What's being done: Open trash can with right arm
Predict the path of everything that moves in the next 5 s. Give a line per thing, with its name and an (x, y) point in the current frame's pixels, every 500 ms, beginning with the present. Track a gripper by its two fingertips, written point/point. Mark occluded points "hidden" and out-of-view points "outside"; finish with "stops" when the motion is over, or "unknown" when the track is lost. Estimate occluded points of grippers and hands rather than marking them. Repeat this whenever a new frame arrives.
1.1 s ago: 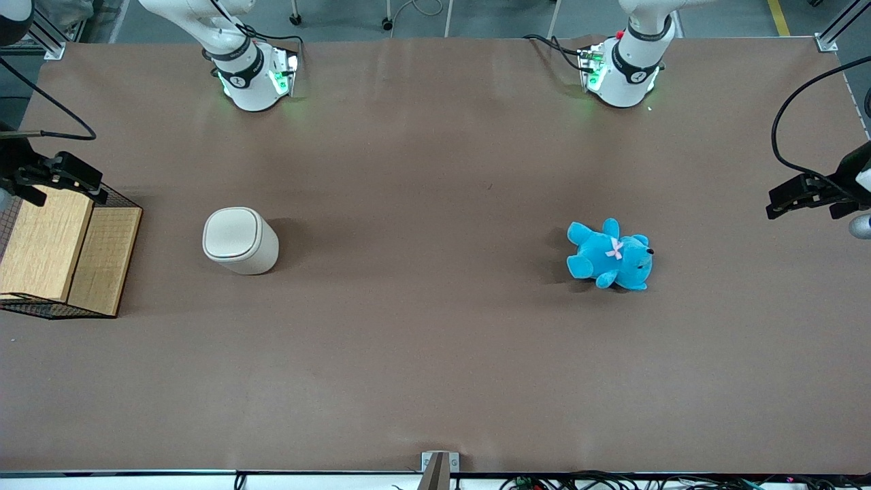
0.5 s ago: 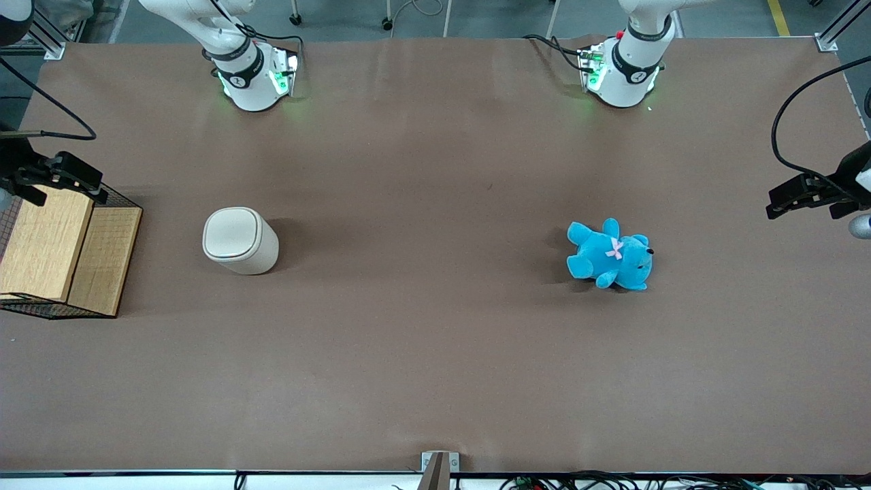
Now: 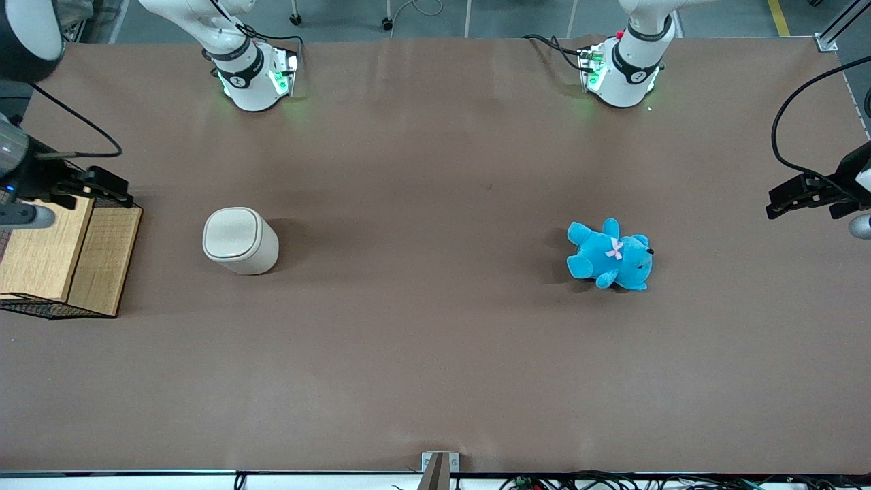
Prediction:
gripper: (77, 205)/(129, 203) (141, 211)/(178, 208) (206, 218)/(209, 217) (233, 227)/(234, 227) (238, 230)/(239, 229) (244, 232)/(245, 231) (237, 228)/(237, 228) (180, 223)/(194, 221) (80, 222)/(130, 219) (33, 192)/(91, 187) (40, 200)/(97, 196)

